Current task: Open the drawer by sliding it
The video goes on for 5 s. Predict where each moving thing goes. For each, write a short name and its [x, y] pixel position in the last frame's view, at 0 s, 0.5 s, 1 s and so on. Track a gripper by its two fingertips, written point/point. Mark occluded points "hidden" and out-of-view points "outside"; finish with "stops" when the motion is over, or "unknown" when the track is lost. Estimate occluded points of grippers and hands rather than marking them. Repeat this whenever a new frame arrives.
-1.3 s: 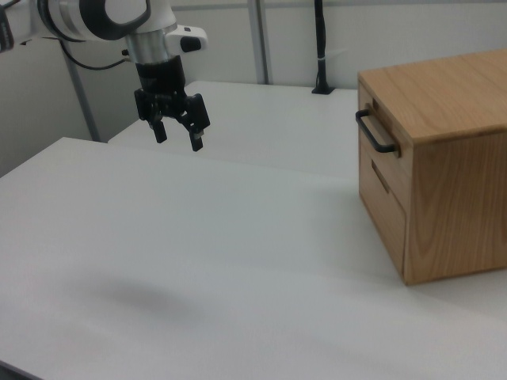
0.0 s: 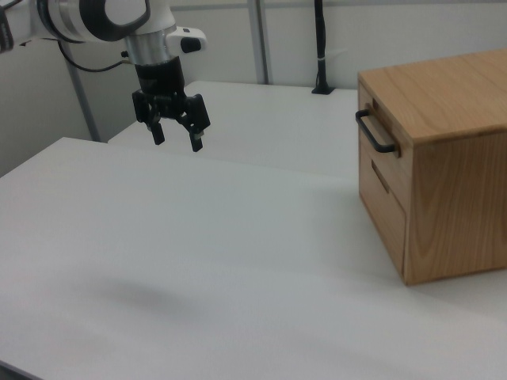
wooden drawer with black handle: [438, 140] [438, 140] [438, 140] [438, 140] [438, 140] [438, 140] [430, 141] [400, 142] [370, 144] [337, 147] [310, 151]
gripper: [198, 151]/[163, 145] [224, 135]/[184, 140] [292, 113]/[254, 135] [346, 112]/[316, 139] [370, 125]/[345, 150] [382, 131]/[365, 151] [382, 140]/[377, 147] [370, 140]/[365, 146] [301, 146]/[295, 151] [238, 146]/[233, 151] [233, 151]/[228, 155]

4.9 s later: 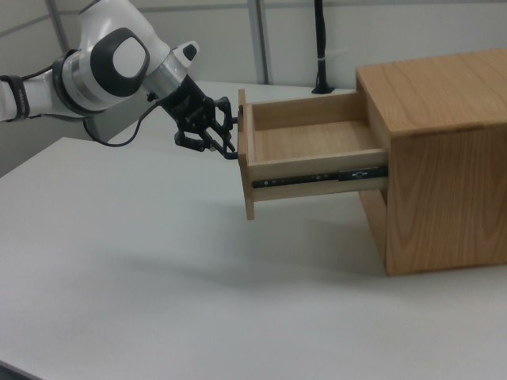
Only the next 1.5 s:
wooden drawer with black handle: [309, 150] [316, 158] [319, 163] [319, 165]
gripper: [233, 150]/[228, 155] [236, 160]/[230, 164] [238, 147]/[218, 161] [214, 122]/[175, 140]

